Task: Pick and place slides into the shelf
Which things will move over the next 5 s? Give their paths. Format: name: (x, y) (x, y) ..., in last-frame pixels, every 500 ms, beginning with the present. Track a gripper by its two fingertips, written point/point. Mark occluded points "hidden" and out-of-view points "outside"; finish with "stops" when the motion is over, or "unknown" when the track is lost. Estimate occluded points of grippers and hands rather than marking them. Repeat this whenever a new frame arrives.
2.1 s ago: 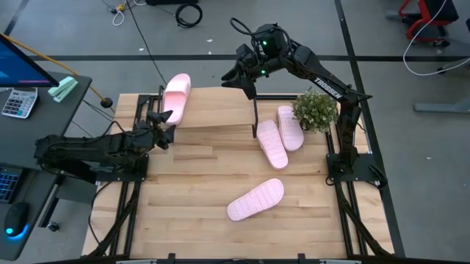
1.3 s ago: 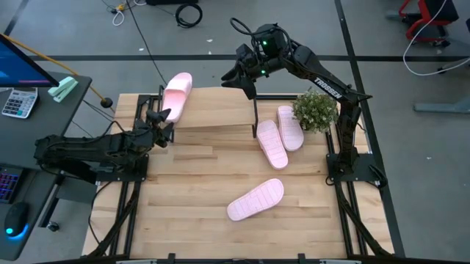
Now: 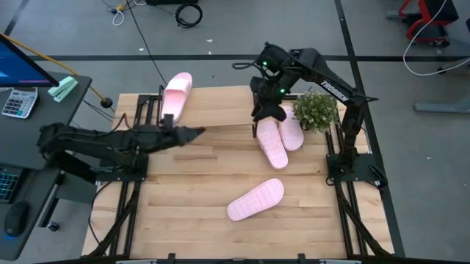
robot's left gripper: (202, 130)/(205, 129) (223, 151)/(228, 159) (213, 175)/(216, 189) (208, 185)/(211, 200) (211, 188)/(217, 203) (214, 191)/(222, 204) (216, 187)/(224, 199) (218, 182)/(226, 194) (218, 180)/(226, 193) stops
robot's right gripper: (254, 122)/(252, 117) (271, 140)/(269, 135) (278, 169)/(279, 164) (290, 201)/(291, 195) (294, 212)/(293, 204) (291, 207)/(289, 200) (297, 193)/(296, 186) (298, 175)/(298, 169) (295, 170)/(295, 164) (291, 164)/(291, 157) (288, 173)/(285, 160)

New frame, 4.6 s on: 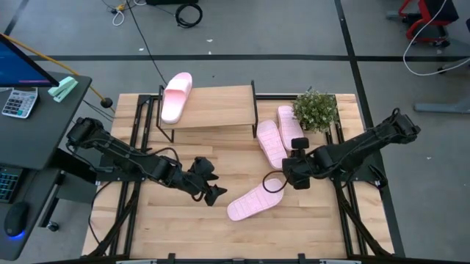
pink slide sandal: (272, 144) (271, 144) (270, 143) (272, 145) (278, 150) (279, 157) (278, 165) (278, 169) (274, 168) (271, 167) (267, 166)
robot's right gripper: (290, 167)/(289, 158) (286, 172)/(283, 159) (280, 167)/(278, 155) (278, 162)/(278, 156) (287, 164)/(287, 162) (288, 170)/(289, 169) (284, 171)/(285, 170) (286, 182)/(287, 180) (280, 191)/(285, 182) (282, 200)/(286, 189) (286, 207)/(285, 195)

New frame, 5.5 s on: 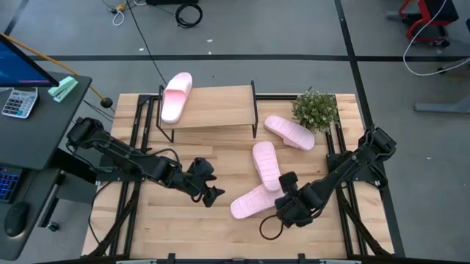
pink slide sandal: (267, 166) (267, 166) (267, 166) (268, 166) (266, 166) (263, 167) (266, 164) (266, 131) (266, 118) (266, 112) (265, 105)
robot's left gripper: (216, 179)/(224, 191) (216, 179)/(224, 191) (215, 180)/(224, 192) (215, 179)/(224, 192) (215, 180)/(223, 192) (214, 180)/(223, 192) (214, 180)/(223, 192) (213, 174)/(223, 187) (207, 169)/(219, 180) (202, 158)/(214, 163) (209, 152)/(214, 153)
robot's right gripper: (290, 204)/(285, 192) (281, 195)/(274, 182) (278, 193)/(273, 180) (279, 188)/(275, 177) (274, 185)/(272, 175) (271, 183)/(270, 179) (271, 173)/(271, 170) (266, 143)/(269, 139) (282, 108)/(286, 107) (278, 109)/(281, 108) (278, 112)/(281, 111)

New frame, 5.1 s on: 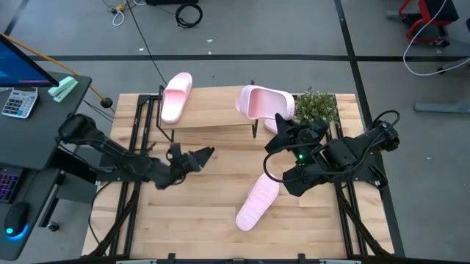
pink slide sandal: (265, 103) (263, 104) (250, 100) (230, 92) (216, 79) (210, 73) (199, 81) (196, 83) (193, 84) (191, 83) (198, 91)
robot's left gripper: (210, 148)/(214, 148) (218, 124)/(214, 124) (216, 118)/(209, 115) (216, 118)/(208, 116) (216, 120)/(208, 118) (211, 115)/(201, 114) (201, 98)/(192, 95) (198, 91)/(188, 88) (195, 90)/(191, 89) (193, 89)/(190, 88) (201, 95)/(199, 95)
robot's right gripper: (278, 113)/(281, 112) (277, 114)/(280, 114) (275, 109)/(278, 109) (265, 104)/(267, 105) (236, 82)/(239, 81) (219, 78)/(221, 78) (211, 86)/(214, 85) (206, 95)/(208, 94) (204, 99)/(206, 98) (206, 105)/(214, 98) (237, 89)/(246, 81)

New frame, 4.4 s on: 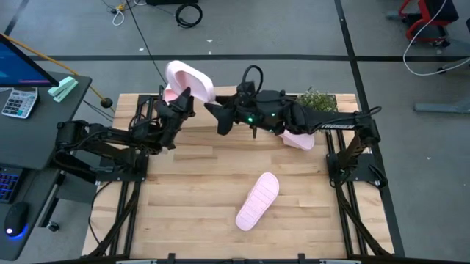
pink slide sandal: (190, 82) (197, 90) (203, 97) (199, 97) (196, 96) (195, 97) (199, 93) (202, 90) (201, 94) stops
robot's left gripper: (193, 89)/(190, 88) (200, 94)/(198, 94) (200, 92)/(200, 92) (198, 90)/(198, 90) (187, 93)/(187, 93) (181, 89)/(181, 89) (193, 87)/(194, 87) (198, 85)/(199, 85) (192, 87)/(193, 87) (191, 87)/(192, 87) (192, 91)/(193, 91)
robot's right gripper: (204, 105)/(212, 98) (233, 92)/(242, 83) (249, 97)/(257, 88) (241, 121)/(247, 108) (239, 119)/(245, 106) (239, 119)/(245, 107) stops

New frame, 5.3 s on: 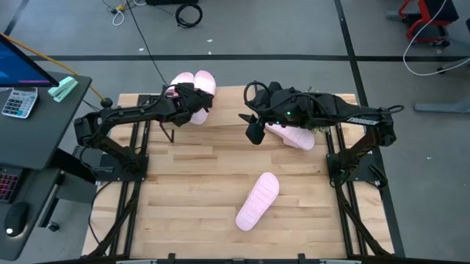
robot's left gripper: (192, 91)/(194, 92) (190, 91)/(197, 91) (191, 88)/(203, 89) (192, 89)/(202, 90) (191, 88)/(199, 89) (189, 85)/(198, 85) (195, 81)/(202, 83) (203, 92)/(207, 96) (195, 103)/(195, 109) (179, 109)/(179, 113) (175, 109)/(174, 112)
robot's right gripper: (239, 115)/(245, 104) (239, 115)/(245, 104) (239, 116)/(245, 105) (241, 117)/(247, 106) (241, 117)/(247, 106) (245, 110)/(250, 99) (239, 106)/(243, 96) (236, 96)/(240, 87) (226, 93)/(230, 85) (223, 88)/(224, 86) (224, 90)/(224, 90)

